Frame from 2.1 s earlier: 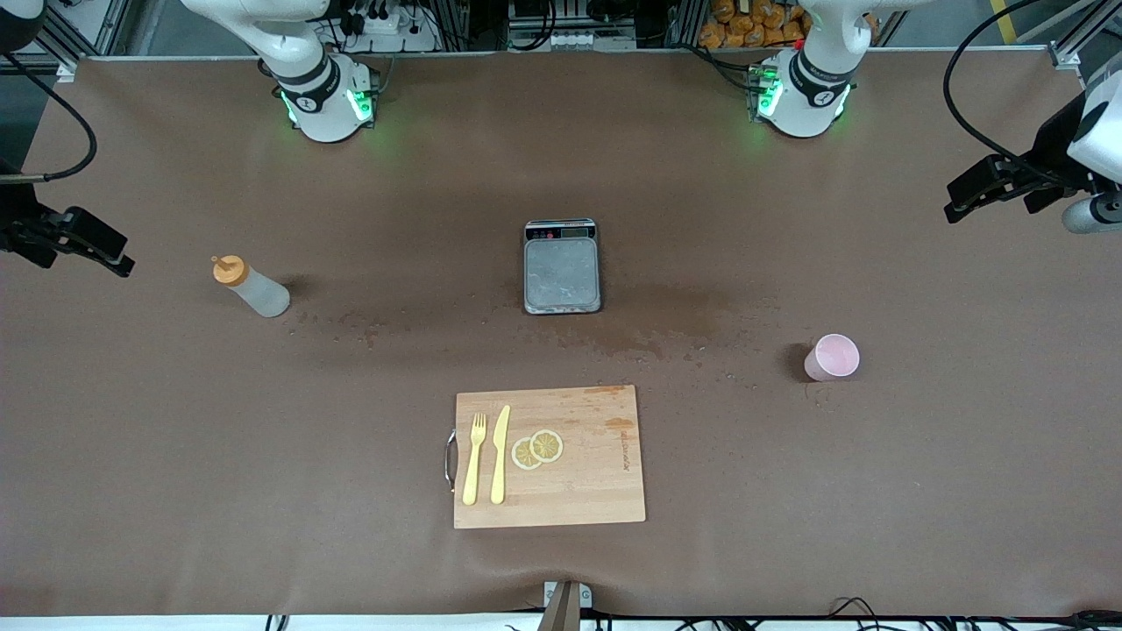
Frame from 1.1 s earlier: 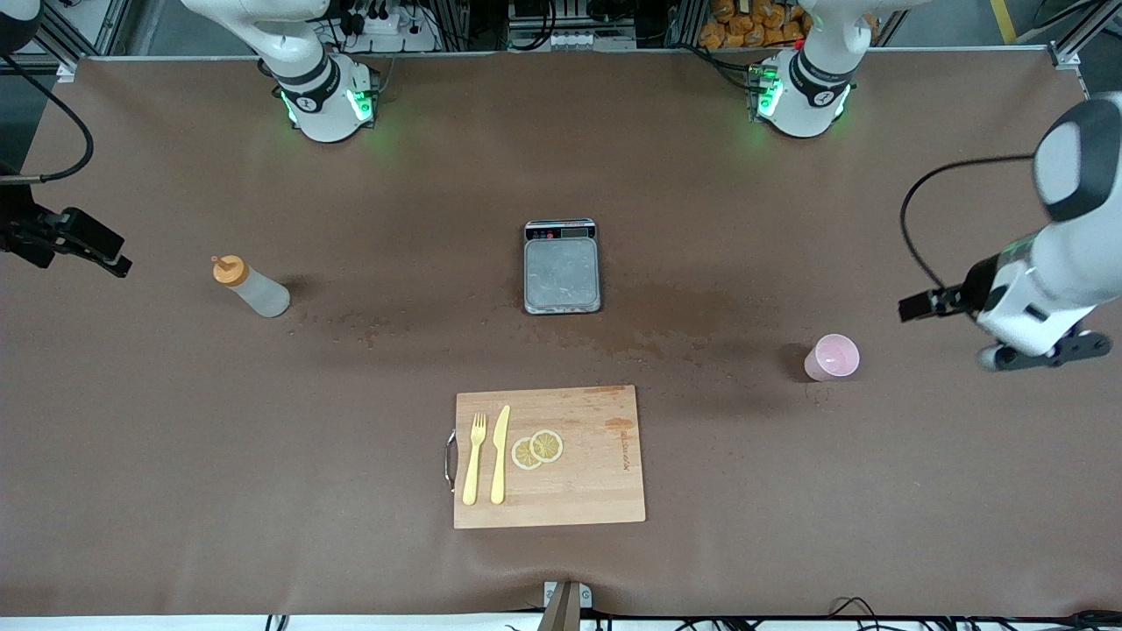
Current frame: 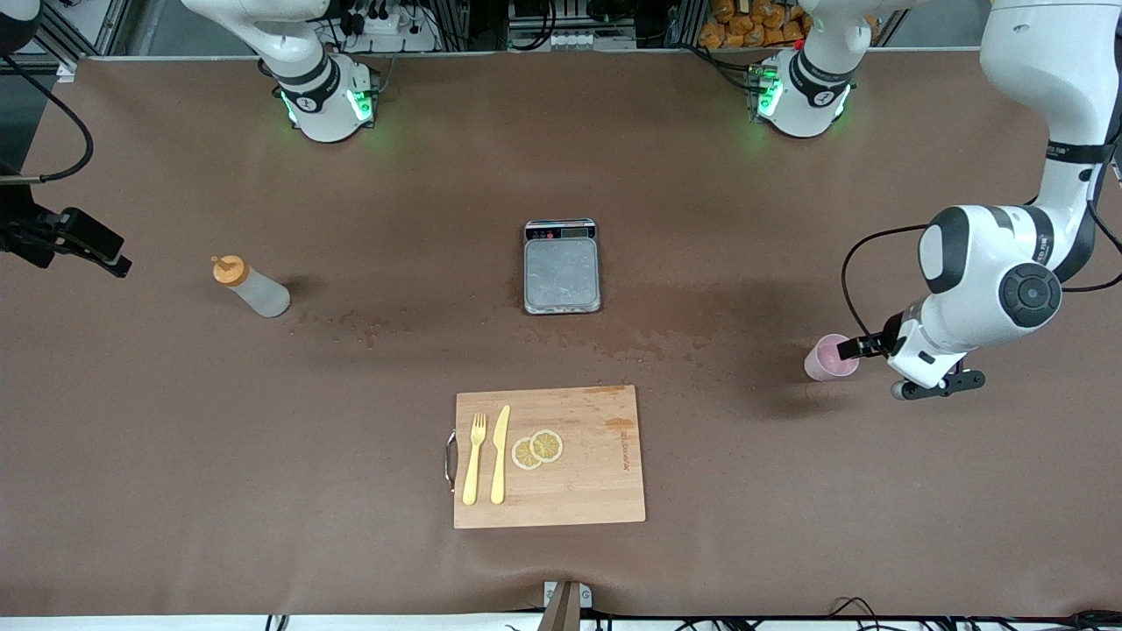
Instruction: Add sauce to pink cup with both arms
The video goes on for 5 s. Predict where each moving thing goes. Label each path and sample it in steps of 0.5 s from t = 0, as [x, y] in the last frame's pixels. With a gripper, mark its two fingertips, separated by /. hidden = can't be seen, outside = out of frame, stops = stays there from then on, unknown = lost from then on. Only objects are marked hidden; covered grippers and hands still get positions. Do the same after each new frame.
pink cup: [831, 358] [831, 358] [831, 357] [834, 354] [827, 352] [794, 347] [734, 330] [666, 304] [609, 278] [568, 258] [559, 263]
robot's left gripper: [844, 355]/[891, 347] [839, 354]/[885, 346] [837, 352]/[873, 345] [850, 351]/[856, 349] [850, 352]/[851, 352] [808, 344]/[810, 343] [752, 327]/[753, 327] [678, 297]/[679, 296] [621, 263]/[622, 262] [580, 245]/[581, 244] [574, 250]/[575, 250]
robot's right gripper: [52, 262]/[124, 271] [52, 262]/[124, 271] [52, 262]/[124, 271] [52, 264]/[123, 272] [59, 286]/[124, 297] [61, 301]/[110, 314] [107, 278]/[141, 300] [183, 277]/[201, 310] [224, 280]/[237, 313] [246, 279]/[257, 306] [253, 282]/[259, 296]

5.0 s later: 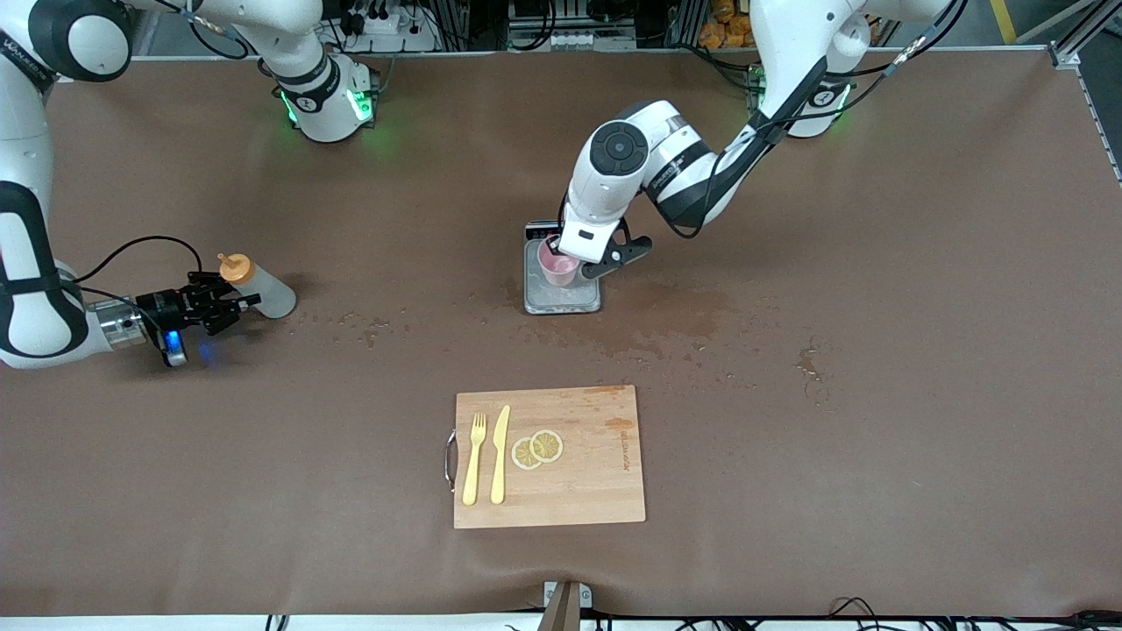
sauce bottle with orange cap: [260, 287] [247, 287] [267, 286] [320, 280] [381, 271] [435, 261] [442, 249] [441, 244] [434, 249] hidden [345, 259]
robot's left gripper: [573, 249]/[574, 249] [576, 255]/[577, 255] [566, 264]/[585, 253] [635, 293]/[686, 273] [783, 334]/[840, 313] [866, 294]/[930, 276] [947, 275]/[1015, 263] [928, 263]/[997, 253] stops
robot's right gripper: [253, 281]/[259, 296] [241, 283]/[246, 297] [254, 282]/[262, 298] [308, 274]/[318, 293] [370, 261]/[377, 279] [414, 251]/[418, 269] [422, 238]/[424, 256] [419, 226]/[421, 244] [411, 235]/[413, 253] [402, 244]/[404, 261] [351, 255]/[358, 272]

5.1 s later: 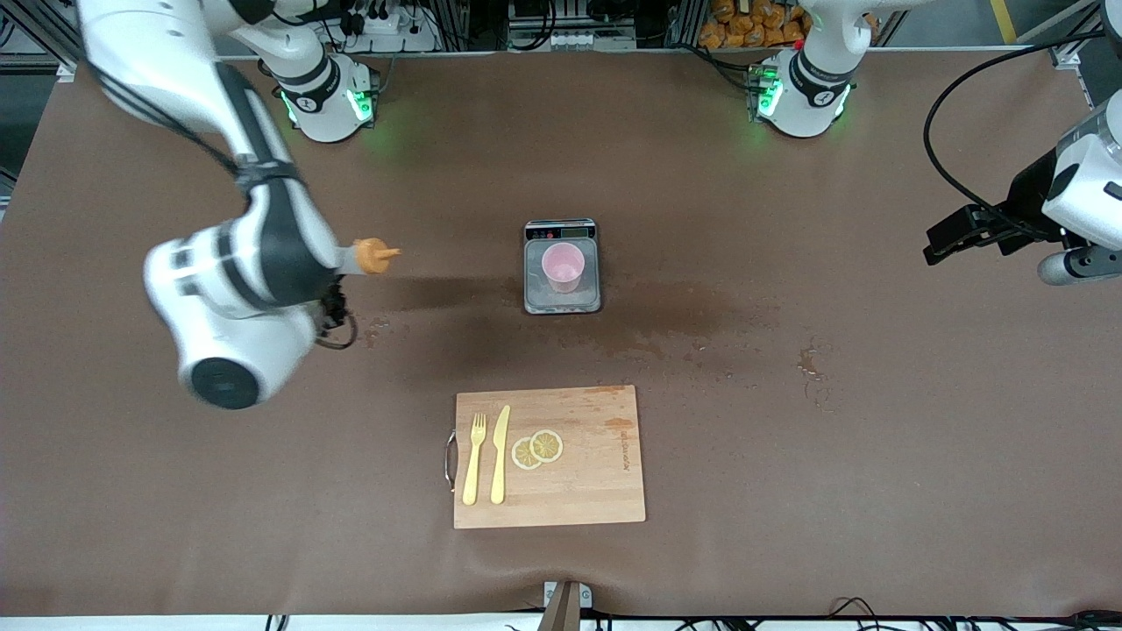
sauce bottle with orange cap: [345, 259] [276, 262] [228, 265] [233, 273] [241, 284] [248, 289] stops
robot's right gripper: [330, 255]/[338, 271] [274, 257]/[286, 273] [215, 261]/[228, 276] [230, 274]/[241, 286] [234, 284]/[243, 293] [241, 285]/[250, 296] [218, 283]/[241, 310] [172, 297]/[194, 329] [143, 296]/[176, 325] [104, 288]/[146, 315] [95, 289]/[144, 301]

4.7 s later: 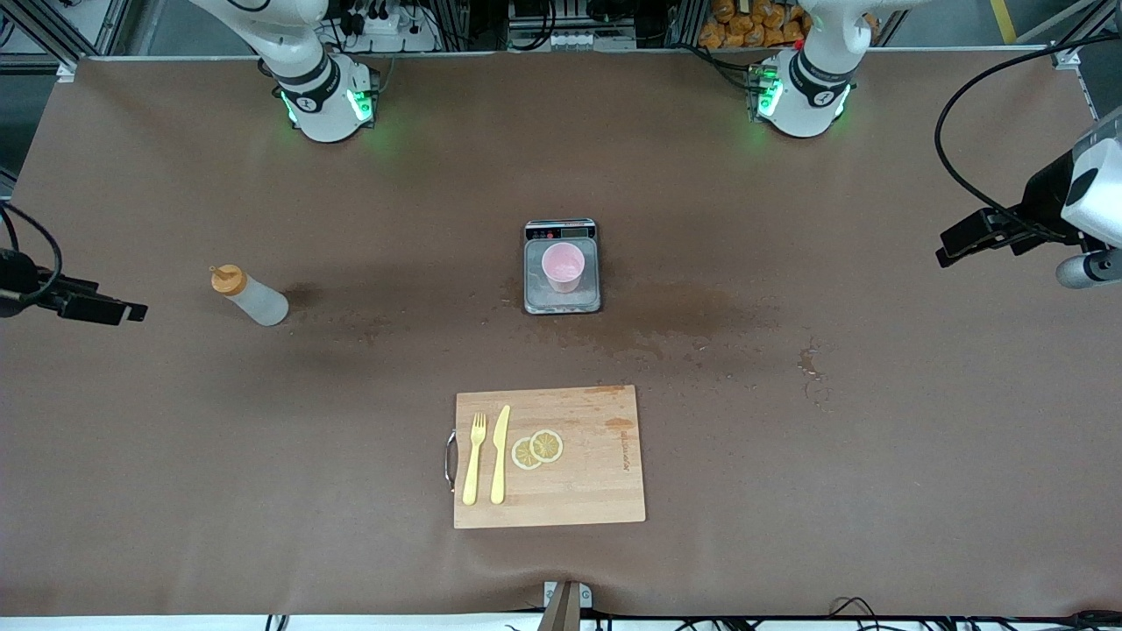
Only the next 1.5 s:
robot's right gripper: [97, 292]/[143, 313] [90, 287]/[146, 297] [84, 280]/[152, 284] [64, 280]/[135, 286]

